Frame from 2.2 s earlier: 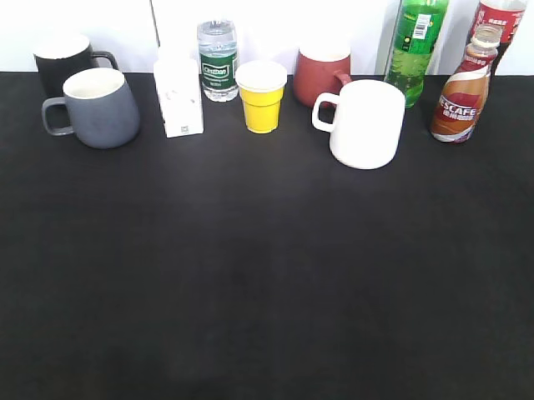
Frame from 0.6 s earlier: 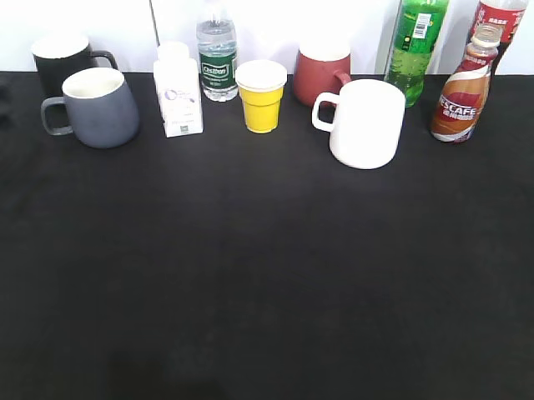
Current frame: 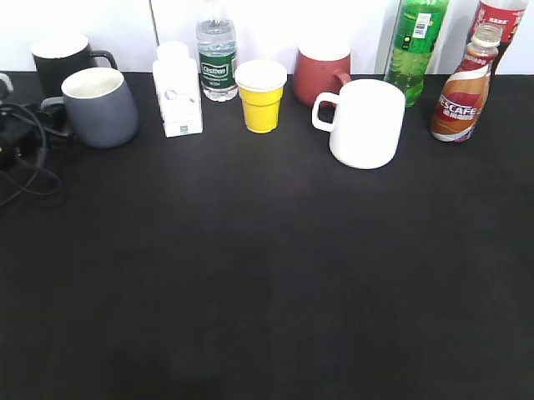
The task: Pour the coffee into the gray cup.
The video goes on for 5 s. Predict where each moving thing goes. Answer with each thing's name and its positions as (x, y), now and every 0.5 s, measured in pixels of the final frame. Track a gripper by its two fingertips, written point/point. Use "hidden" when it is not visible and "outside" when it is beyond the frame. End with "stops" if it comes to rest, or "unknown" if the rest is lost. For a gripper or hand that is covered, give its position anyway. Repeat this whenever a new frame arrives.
gray mug: (97, 108) (90, 110) (70, 111) (107, 135) (139, 156) (143, 160) (143, 160) (143, 161) (148, 166) (174, 197) (189, 218)
Nescafe coffee bottle: (465, 88) (465, 88) (465, 88) (465, 88) (465, 88) (466, 87) (470, 81) (475, 74) (441, 36) (322, 41) (282, 57)
robot's left gripper: (39, 112)/(64, 114) (61, 109)/(66, 109) (13, 100)/(17, 101) (85, 103)/(89, 105) (122, 124)/(126, 127) (122, 124)/(126, 127) (122, 124)/(126, 127) (122, 124)/(126, 127) (131, 126)/(134, 128) (176, 151)/(179, 155) (178, 154)/(181, 158)
robot's right gripper: outside outside outside outside (493, 118)/outside (448, 109)/(495, 108) (426, 111)/(464, 110) (429, 106)/(461, 105) (442, 22)/(484, 11) (258, 89)/(296, 55) (265, 96)/(289, 40)

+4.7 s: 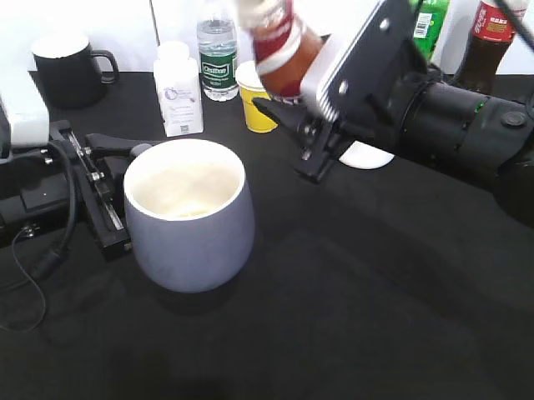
gray mug: (189, 214) (189, 220) (189, 225) (189, 228) (189, 229) (189, 230) (189, 231) (189, 231) (189, 231) (189, 232) (189, 226)
Nescafe coffee bottle: (286, 55) (280, 59) (274, 63) (271, 65) (270, 67) (269, 67) (269, 68) (269, 69) (268, 70) (268, 71) (271, 64)
robot's left gripper: (177, 155)/(180, 159) (179, 153)/(182, 157) (185, 158)/(188, 162) stops
robot's right gripper: (263, 100)/(295, 53) (261, 77)/(284, 15) (260, 71)/(276, 6) (263, 70)/(273, 6) (263, 70)/(272, 6) (263, 69)/(272, 4) stops

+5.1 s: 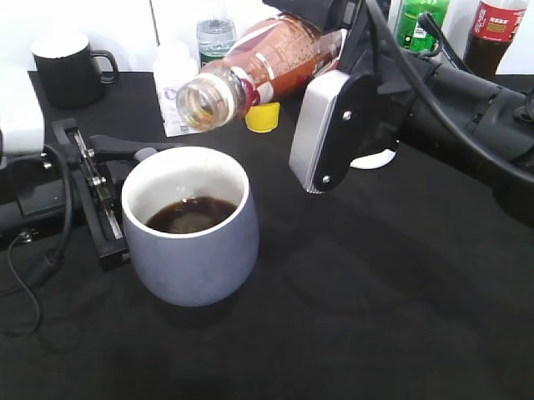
gray mug: (189, 225) (187, 206) (102, 103) (83, 107) (99, 110) stops
Nescafe coffee bottle: (271, 62) (287, 30) (301, 25) (301, 26) (302, 30) (327, 15) hidden (493, 52) (470, 77) (463, 85) (463, 85)
robot's left gripper: (184, 158)/(187, 162) (179, 148)/(182, 152) (70, 80)/(74, 82) (37, 99)/(42, 99) (64, 103)/(72, 104) (31, 124)/(55, 126) (19, 131)/(45, 134) (39, 139)/(64, 145) (41, 140)/(65, 145) (40, 140)/(65, 145) outside/(13, 194)
robot's right gripper: (263, 66)/(273, 1) (252, 63)/(285, 6) (252, 67)/(292, 39) (252, 68)/(292, 41) (254, 74)/(293, 47) (268, 57)/(310, 37) (480, 17)/(524, 15) (463, 61)/(501, 61) (430, 101)/(467, 99) (445, 101)/(489, 100) (459, 151)/(512, 146)

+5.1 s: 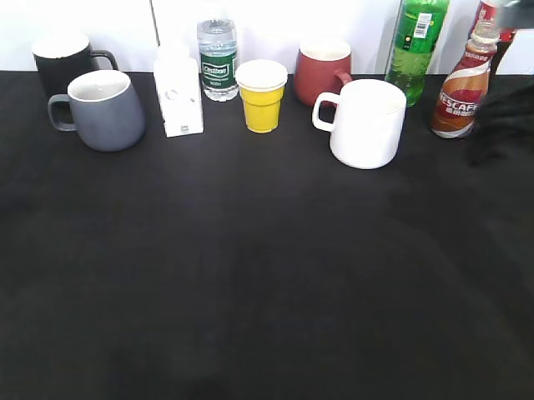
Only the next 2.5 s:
robot's right gripper: (473, 156)/(529, 150) outside stops

